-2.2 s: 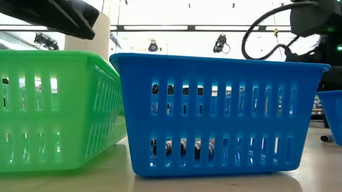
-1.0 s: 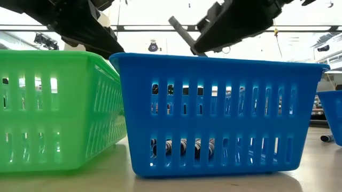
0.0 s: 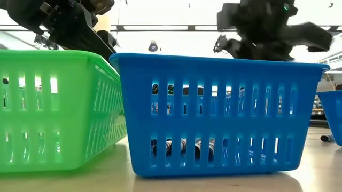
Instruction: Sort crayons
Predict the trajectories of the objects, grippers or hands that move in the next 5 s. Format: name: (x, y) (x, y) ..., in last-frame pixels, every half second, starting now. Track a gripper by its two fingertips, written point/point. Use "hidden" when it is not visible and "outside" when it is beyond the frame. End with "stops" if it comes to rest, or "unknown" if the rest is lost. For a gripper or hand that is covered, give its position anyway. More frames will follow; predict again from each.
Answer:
red crayon: hidden hidden hidden hidden hidden hidden (173, 57) (118, 26) hidden (35, 142) (35, 142)
robot's left gripper: (125, 67)/(115, 60) (124, 67)/(114, 61) (123, 70)/(112, 65) (122, 71)/(111, 66) (122, 71)/(111, 66) (121, 70)/(109, 62) (97, 60)/(76, 49) (83, 64)/(61, 51) (74, 62)/(51, 47) (75, 60)/(53, 45) (77, 60)/(55, 45)
robot's right gripper: (251, 95)/(241, 92) (272, 123)/(263, 120) (269, 127)/(260, 124) (275, 133)/(265, 131) (271, 133)/(270, 133) (237, 104)/(235, 104) (163, 29)/(162, 31) (115, 13)/(115, 15) (87, 42)/(86, 41) (154, 49)/(149, 45) (244, 97)/(236, 95)

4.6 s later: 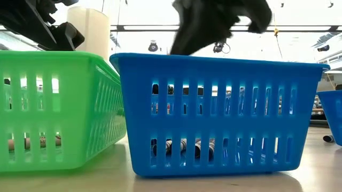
red crayon: hidden hidden hidden hidden hidden hidden (185, 74) (156, 36) (117, 19) (60, 101) (36, 146)
robot's right gripper: (176, 61)/(171, 57) (252, 106)/(243, 103) (268, 125)/(260, 122) (269, 132)/(262, 129) (271, 134)/(270, 134) (249, 114)/(247, 114) (197, 83)/(195, 83) (157, 32)/(156, 33) (121, 6)/(120, 8) (108, 26)/(107, 28) (144, 50)/(143, 48)

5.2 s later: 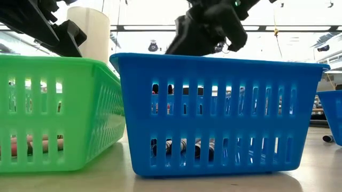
red crayon: hidden hidden hidden hidden hidden hidden hidden (165, 38) (159, 33) (156, 30) (147, 33)
robot's left gripper: (79, 58)/(56, 42) (78, 58)/(56, 44) (78, 58)/(56, 44) (80, 57)/(55, 45) (80, 57)/(55, 46) (81, 55)/(57, 42) (83, 51)/(59, 37) (123, 29)/(113, 19) (145, 20)/(143, 10) (148, 15)/(148, 10) (145, 13)/(145, 11)
robot's right gripper: (164, 65)/(162, 62) (206, 84)/(202, 81) (249, 105)/(243, 103) (260, 127)/(254, 125) (264, 130)/(262, 129) (250, 113)/(248, 112) (211, 79)/(209, 79) (177, 52)/(176, 53) (164, 40)/(163, 41) (162, 38)/(162, 39) (172, 39)/(170, 43)

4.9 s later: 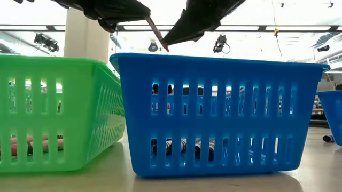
red crayon: (156, 31) (110, 38) (52, 87) (37, 140) (28, 145) stops
robot's left gripper: (147, 13)/(147, 13) (111, 10)/(108, 6) (74, 75)/(71, 70) (75, 84)/(59, 59) (106, 32)/(85, 2) (135, 57)/(127, 47) (141, 60)/(137, 53) (141, 60)/(137, 53) (141, 60)/(137, 53) (141, 60)/(136, 54) (143, 57)/(139, 50)
robot's right gripper: (166, 39)/(165, 42) (198, 54)/(194, 59) (210, 66)/(205, 69) (230, 91)/(225, 91) (223, 104)/(222, 102) (214, 104)/(219, 103) (223, 113)/(224, 112) (239, 124)/(235, 122) (245, 129)/(240, 127) (254, 130)/(252, 130) (241, 118)/(240, 118)

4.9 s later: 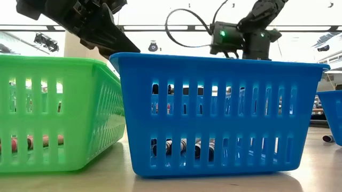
red crayon: hidden (208, 93) (187, 63) (174, 45) (172, 42) (170, 39) (165, 39) (142, 32) (102, 19) (64, 47) (50, 75)
robot's left gripper: (142, 59)/(137, 52) (151, 41)/(148, 33) (156, 33)/(152, 26) (158, 33)/(154, 25) (158, 27)/(157, 23) (159, 20)/(159, 19) (155, 30)/(155, 29) (137, 23)/(136, 20) (104, 8)/(102, 4) (70, 39)/(69, 34) (35, 64)/(34, 59)
robot's right gripper: (247, 123)/(246, 123) (223, 95)/(222, 96) (194, 66)/(193, 66) (175, 41)/(174, 43) (169, 34)/(169, 35) (168, 30)/(167, 34) (193, 34)/(190, 42) (204, 55)/(202, 59) (208, 70)/(208, 72) (202, 67)/(203, 69) (199, 64)/(199, 66)

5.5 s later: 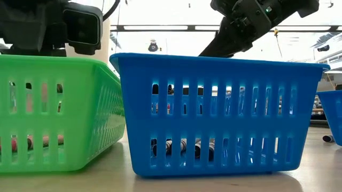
red crayon: (36, 102) (42, 120) (48, 137) (55, 155) stops
robot's left gripper: (35, 74)/(28, 51) (88, 24)/(81, 3) (128, 39)/(123, 30) (136, 53)/(134, 50) (140, 57)/(139, 54) (139, 57)/(138, 55) (139, 57)/(138, 55) (139, 57)/(138, 55) (139, 57)/(138, 55) (136, 57)/(134, 54) (126, 52)/(122, 45)
robot's right gripper: (197, 61)/(197, 63) (197, 61)/(196, 63) (201, 81)/(200, 82) (214, 113)/(213, 111) (222, 114)/(225, 113) (229, 117)/(225, 116) (234, 124)/(229, 122) (237, 125)/(232, 124) (248, 132)/(244, 132) (243, 128)/(242, 127) (223, 112)/(222, 112)

